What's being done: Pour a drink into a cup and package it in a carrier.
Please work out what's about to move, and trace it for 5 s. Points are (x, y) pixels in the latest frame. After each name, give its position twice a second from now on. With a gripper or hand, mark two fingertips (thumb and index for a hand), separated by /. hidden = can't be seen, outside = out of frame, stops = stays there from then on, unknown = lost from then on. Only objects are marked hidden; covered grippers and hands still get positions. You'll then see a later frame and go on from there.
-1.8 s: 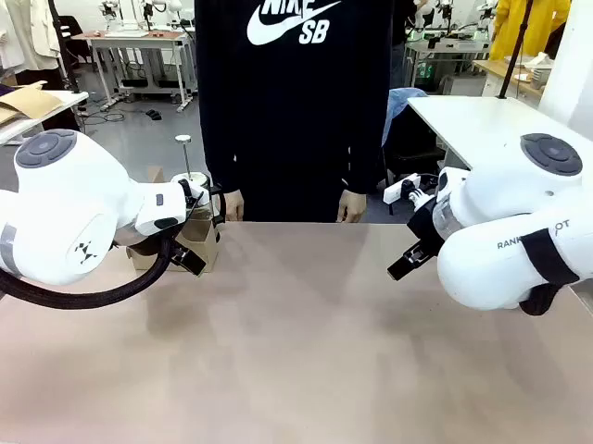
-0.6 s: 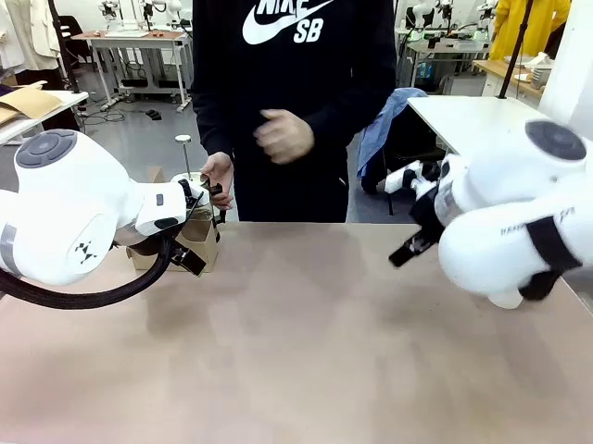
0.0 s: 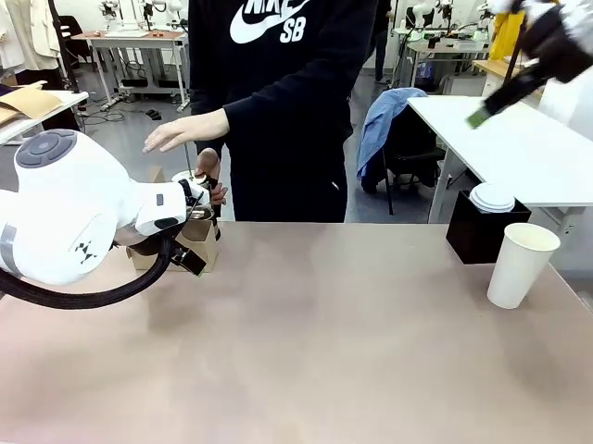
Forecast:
glass French press: (196, 205) (196, 205) (196, 205) (196, 205) (196, 205) (196, 205) (200, 202) (219, 177) (233, 122) (234, 89) (221, 92)
hand on the left: (196, 174)/(211, 191) (196, 175)/(211, 191) (196, 175)/(211, 191) (197, 175)/(211, 191) (199, 175)/(211, 191) (200, 175)/(211, 190) (203, 172)/(212, 186) (215, 152)/(223, 166) (229, 98)/(235, 113) (230, 64)/(235, 78) (215, 64)/(221, 78)
hand on the right: (167, 138)/(145, 144) (170, 142)/(147, 152) (172, 147)/(150, 156) (172, 149)/(159, 169) (172, 154)/(163, 173) (173, 157)/(164, 175) (178, 159)/(167, 172) (203, 142)/(189, 148) (221, 83)/(206, 86) (224, 46)/(207, 48) (209, 46)/(193, 49)
robot's right gripper: (498, 112)/(472, 125) (591, 136)/outside outside outside (577, 224)/(583, 246) (560, 239)/(573, 262) (553, 242)/(566, 264) (547, 241)/(560, 263) (538, 244)/(550, 267) (529, 247)/(540, 271) (515, 251)/(526, 275)

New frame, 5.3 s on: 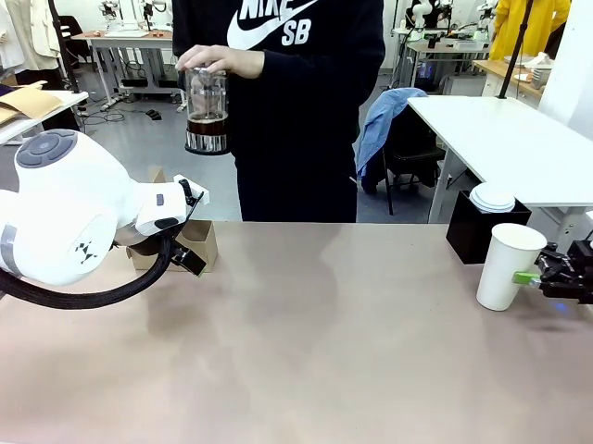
glass French press: (207, 109) (201, 115) (217, 117) (243, 114) (257, 117) (266, 122) (276, 127) (298, 137) (316, 145) (319, 147) (321, 147)
white paper cup: (508, 266) (505, 267) (504, 267) (501, 261) (462, 243) (414, 223) (365, 203) (354, 199) stops
hand on the left: (199, 80)/(208, 93) (196, 85)/(204, 98) (211, 87)/(219, 100) (237, 83)/(244, 97) (250, 84)/(253, 100) (259, 85)/(259, 105) (269, 87)/(264, 110) (287, 98)/(285, 118) (309, 107)/(308, 124) (324, 108)/(321, 124) (333, 108)/(328, 124)
hand on the right: (193, 63)/(177, 68) (185, 68)/(168, 73) (204, 71)/(187, 75) (235, 66)/(220, 69) (255, 69)/(241, 70) (272, 74)/(258, 74) (289, 79)/(275, 78) (305, 91)/(304, 94) (323, 103)/(335, 111) (333, 111)/(353, 122) (336, 113)/(360, 129)
robot's right gripper: (503, 254)/(516, 278) (490, 256)/(503, 281) (484, 260)/(496, 280) (483, 255)/(493, 275) (444, 216)/(440, 232) (380, 192)/(368, 204) (356, 190)/(341, 201) (350, 192)/(335, 203) stops

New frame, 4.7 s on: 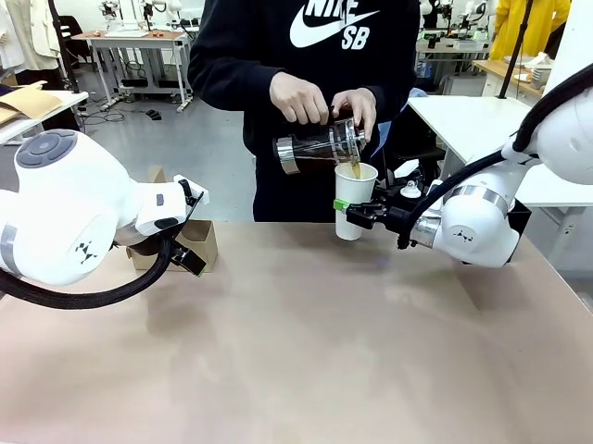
glass French press: (320, 147) (322, 146) (318, 149) (314, 151) (310, 154) (265, 171) (220, 189) (183, 203) stops
hand on the left: (327, 108)/(324, 124) (336, 108)/(331, 125) (324, 109)/(318, 125) (311, 109)/(305, 125) (298, 110)/(292, 125) (256, 131)/(255, 146) (214, 152)/(218, 168) (188, 176)/(196, 190) (246, 221)/(237, 228) (262, 220)/(253, 228) (289, 212)/(289, 219)
hand on the right: (335, 114)/(357, 125) (337, 112)/(361, 132) (324, 109)/(343, 126) (311, 107)/(324, 119) (298, 105)/(306, 113) (264, 121)/(269, 131) (230, 137)/(232, 150) (234, 139)/(233, 152) (386, 163)/(390, 175) (460, 178)/(473, 196) (480, 143)/(505, 150)

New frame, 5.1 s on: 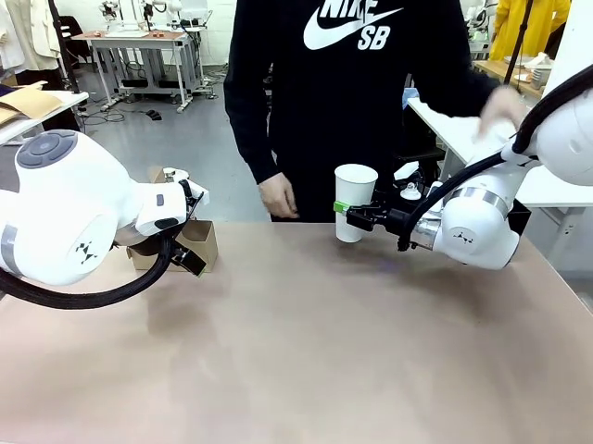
glass French press: (183, 203) (183, 203) (183, 203) (183, 203) (183, 203) (183, 203) (183, 203) (184, 202) (198, 198) (262, 189) (336, 160)
white paper cup: (353, 203) (353, 203) (353, 203) (353, 203) (353, 203) (353, 203) (353, 203) (363, 196) (414, 158) (452, 114) (442, 109)
white plastic lid: (497, 135) (358, 167) (358, 170) (358, 172) (358, 174) (358, 174) (358, 174) (368, 166) (421, 119) (464, 60) (453, 52)
hand on the left: (295, 210)/(296, 216) (333, 188)/(336, 222) (331, 188)/(335, 221) (330, 188)/(334, 220) (329, 188)/(333, 219) (267, 206)/(264, 223) (207, 210)/(202, 218) (172, 168)/(181, 184) (195, 164)/(203, 182) (254, 151)/(249, 169) (320, 132)/(319, 151)
hand on the right: (481, 133)/(509, 138) (344, 164)/(342, 172) (353, 150)/(353, 162) (363, 137)/(364, 153) (372, 124)/(375, 143) outside outside outside (367, 217)/(373, 221) (361, 203)/(362, 208) outside
robot's right gripper: (350, 194)/(335, 205) (350, 194)/(335, 205) (350, 194)/(336, 205) (351, 196)/(337, 206) (351, 195)/(336, 205) (350, 195)/(335, 205) (350, 195)/(335, 205) (356, 194)/(341, 205) (413, 147)/(399, 161) (433, 102)/(422, 116) (418, 101)/(408, 113)

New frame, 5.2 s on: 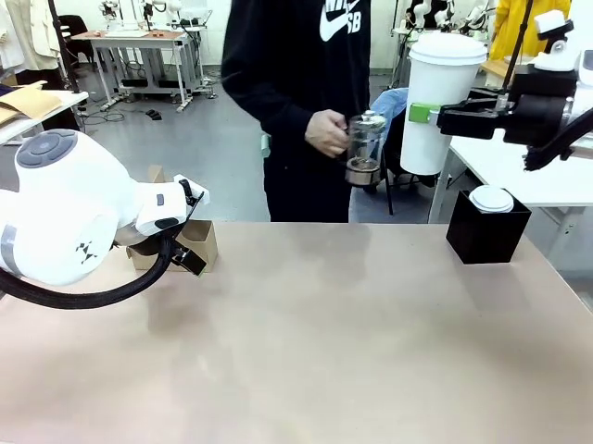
glass French press: (365, 149) (439, 125) (492, 109) (508, 102) (508, 97) (513, 98) (520, 101) (524, 104) stops
brown cardboard cup carrier: (172, 236) (172, 236) (172, 236) (172, 236) (172, 236) (172, 236) (172, 236) (172, 236) (174, 236) (176, 235) (182, 226)
white lidded paper cup: hidden hidden hidden (145, 225) (145, 225) (145, 225) (145, 225) (145, 225) (146, 224) (150, 222) (154, 214)
hand on the left: (347, 124)/(347, 144) (422, 97)/(423, 116) outside outside (491, 68)/(490, 83) outside outside outside outside outside outside
robot's left gripper: (202, 273)/(172, 253) (202, 273)/(172, 253) (199, 268)/(168, 248) (168, 207)/(130, 193) (178, 166)/(136, 161) (176, 186)/(135, 185) (173, 188)/(143, 188) (170, 194)/(159, 194) (169, 192)/(165, 192) (167, 192)/(166, 192) (166, 178)/(165, 178)

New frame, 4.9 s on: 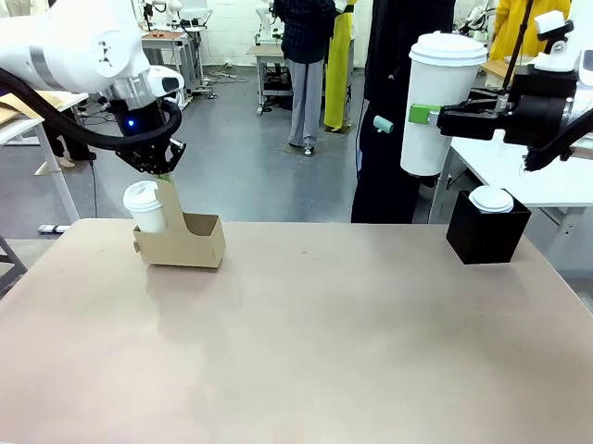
white paper cup: (437, 107) (437, 107) (437, 107) (437, 107) (437, 107) (437, 107) (408, 128) (372, 153) (344, 178) (327, 202) (310, 226)
white plastic lid: (448, 49) (448, 49) (448, 49) (448, 49) (448, 49) (448, 49) (417, 73) (377, 102) (346, 131) (329, 158) (311, 184)
brown cardboard cup carrier: (179, 230) (196, 207) (256, 246) (276, 293) (277, 299) (279, 304) stops
white lidded paper cup: (152, 218) (163, 195) (223, 235) (246, 283) (249, 288) (252, 293) stops
robot's left gripper: (167, 185)/(166, 185) (185, 158)/(184, 158) (249, 191)/(248, 192) (276, 242)/(275, 242) (284, 260)/(282, 260) (295, 257)/(270, 258) (295, 235)/(256, 238) (248, 206)/(201, 202) (155, 228)/(130, 211) (158, 237)/(134, 220) (150, 247)/(132, 225)
robot's right gripper: (421, 100)/(411, 112) (421, 100)/(411, 111) (421, 100)/(411, 112) (421, 100)/(411, 112) (421, 100)/(411, 112) (421, 100)/(411, 112) (420, 101)/(410, 113) (366, 133)/(363, 143) (320, 176)/(326, 197) (321, 181)/(326, 202) (290, 213)/(302, 236)

